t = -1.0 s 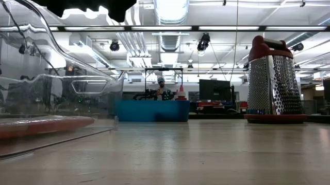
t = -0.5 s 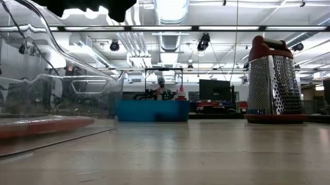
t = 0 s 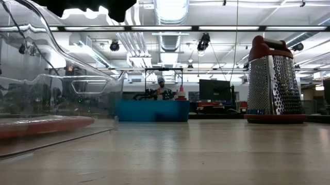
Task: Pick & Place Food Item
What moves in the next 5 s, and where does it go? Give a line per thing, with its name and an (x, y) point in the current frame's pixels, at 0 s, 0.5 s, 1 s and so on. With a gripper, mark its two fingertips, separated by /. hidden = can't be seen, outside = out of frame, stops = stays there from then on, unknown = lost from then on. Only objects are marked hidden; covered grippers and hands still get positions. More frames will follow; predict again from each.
metal box grater with red trim: (274, 82) (274, 82) (274, 82) (274, 82) (274, 82) (274, 82) (275, 82) (276, 82) (279, 82) stops
robot's right gripper: outside outside outside (207, 1)/(206, 4) outside/(140, 1) (143, 11)/(142, 13) (151, 25)/(150, 26) (164, 40)/(164, 40) (180, 16)/(177, 18) (205, 17)/(201, 19) (236, 26)/(231, 29)

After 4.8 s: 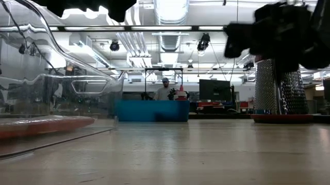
robot's left gripper: outside (135, 1)/outside (135, 1)/outside (135, 1)/outside (135, 1)/outside (135, 1)/outside (135, 1)/outside (112, 10)/outside (76, 18)/(43, 6) (67, 33)/(29, 25) (69, 39)/(32, 31)
robot's right gripper: (224, 30)/(219, 32) (245, 18)/(241, 21) (269, 9)/(261, 13) (282, 18)/(275, 20) (286, 15)/(278, 18) (271, 24)/(267, 27) (272, 25)/(266, 27) (271, 25)/(267, 27) (271, 25)/(266, 28) (270, 30)/(266, 32) (270, 30)/(265, 32)

